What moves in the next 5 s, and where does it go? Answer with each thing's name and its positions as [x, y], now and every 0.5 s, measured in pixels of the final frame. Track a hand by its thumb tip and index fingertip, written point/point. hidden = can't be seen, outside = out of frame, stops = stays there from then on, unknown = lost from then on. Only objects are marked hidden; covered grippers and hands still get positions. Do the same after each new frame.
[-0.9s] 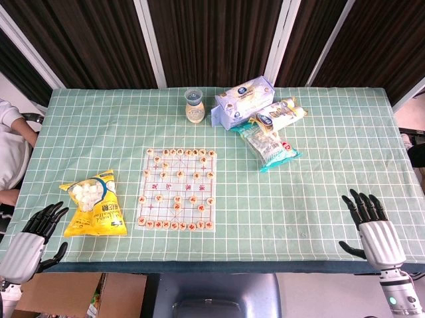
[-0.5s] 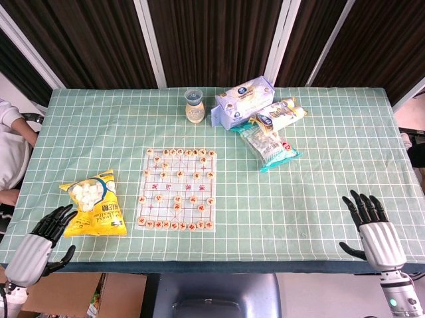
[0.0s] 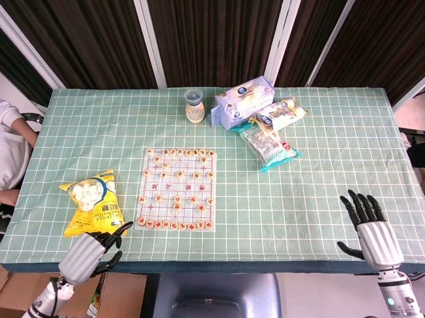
left robot hand: [121, 252]/[132, 223] [145, 238]/[155, 217] [143, 229]/[151, 209] [142, 228]/[148, 211] [141, 227]/[145, 213] [140, 227]/[144, 216] [140, 223]/[142, 213] [139, 220]/[141, 209] [139, 220]/[143, 208] [135, 226]/[140, 209] [89, 241]/[86, 213]
right robot hand: [338, 243]/[341, 197] [337, 244]/[339, 199] [336, 245]/[339, 199] [335, 246]/[337, 201] [334, 247]/[335, 202] [333, 248]/[334, 202] [333, 248]/[334, 202] [334, 248]/[334, 202] [334, 248]/[335, 202] [336, 248]/[337, 202] [340, 247]/[343, 201]

